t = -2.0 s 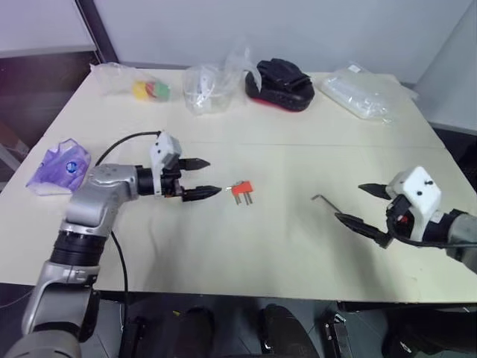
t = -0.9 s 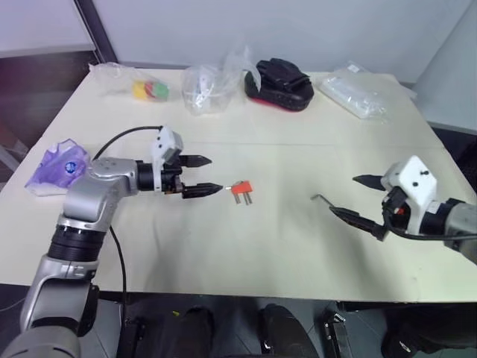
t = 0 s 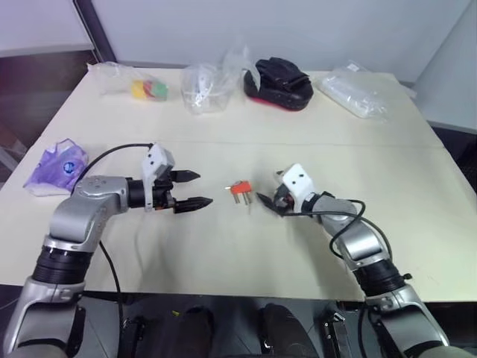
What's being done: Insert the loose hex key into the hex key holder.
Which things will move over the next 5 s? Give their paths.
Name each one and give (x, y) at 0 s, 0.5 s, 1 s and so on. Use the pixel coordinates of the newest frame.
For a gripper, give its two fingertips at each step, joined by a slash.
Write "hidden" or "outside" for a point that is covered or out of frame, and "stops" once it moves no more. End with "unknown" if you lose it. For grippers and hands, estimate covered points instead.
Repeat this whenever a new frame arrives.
orange hex key holder: (241, 189) (231, 191) (227, 191) (228, 191) (229, 189) (260, 157) (260, 156) (255, 162) stops
left gripper: (201, 176)/(213, 200) (200, 174)/(213, 198) (196, 175)/(210, 198) (192, 177)/(207, 200) (191, 174)/(206, 197) (224, 151)/(236, 175) (243, 145)/(253, 170) (253, 149)/(261, 176) (259, 151)/(267, 177) (262, 159)/(267, 168) (262, 159)/(266, 168)
right gripper: (276, 172)/(256, 192) (255, 177)/(237, 199) (242, 178)/(225, 201) (238, 183)/(226, 202) (238, 186)/(233, 195) (270, 162)/(268, 152) (272, 162)/(268, 148) (268, 167)/(264, 154) (266, 170)/(261, 157) (267, 169)/(262, 154) (268, 181)/(262, 151)

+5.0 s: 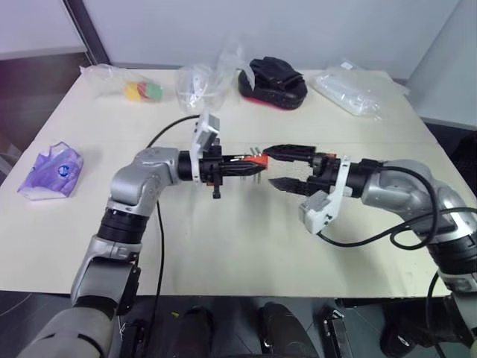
orange hex key holder: (253, 162) (251, 161) (249, 161) (249, 161) (248, 161) (250, 158) (255, 147) (254, 145) stops
metal hex key: hidden (324, 202) (324, 202) (323, 200) (322, 197) (315, 153) (297, 73) (274, 95) (268, 107) stops
left gripper: (262, 159)/(266, 168) (258, 159)/(263, 167) (257, 159)/(261, 166) (256, 159)/(261, 166) (256, 159)/(260, 166) (258, 155)/(263, 163) (263, 144)/(267, 152) (262, 143)/(267, 150) (262, 141)/(267, 147) stops
right gripper: (268, 181)/(262, 151) (317, 152)/(297, 165) (334, 168)/(312, 188) (325, 180)/(312, 191) (317, 190)/(313, 192) (312, 145)/(309, 147) (300, 60)/(295, 61) (277, 82)/(271, 84) (270, 94)/(265, 96) stops

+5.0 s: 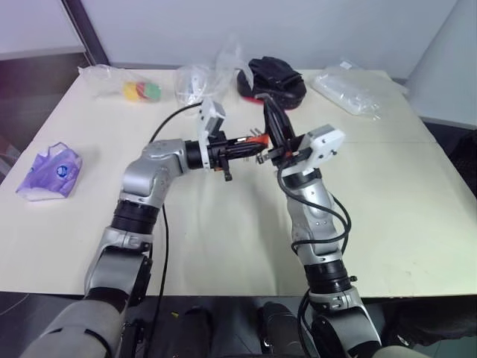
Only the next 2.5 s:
orange hex key holder: (256, 142) (257, 143) (253, 139) (256, 139) (259, 139) (266, 179)
metal hex key: (267, 110) (271, 113) (268, 123) (268, 131) (268, 142) (274, 183)
left gripper: (262, 139)/(268, 146) (264, 140)/(269, 148) (262, 136)/(267, 144) (264, 136)/(269, 143) (268, 136)/(273, 142) (273, 176)/(277, 182)
right gripper: (269, 96)/(264, 98) (274, 98)/(268, 100) (271, 108)/(265, 110) (285, 127)/(272, 135) (303, 151)/(281, 165) (341, 166)/(316, 177)

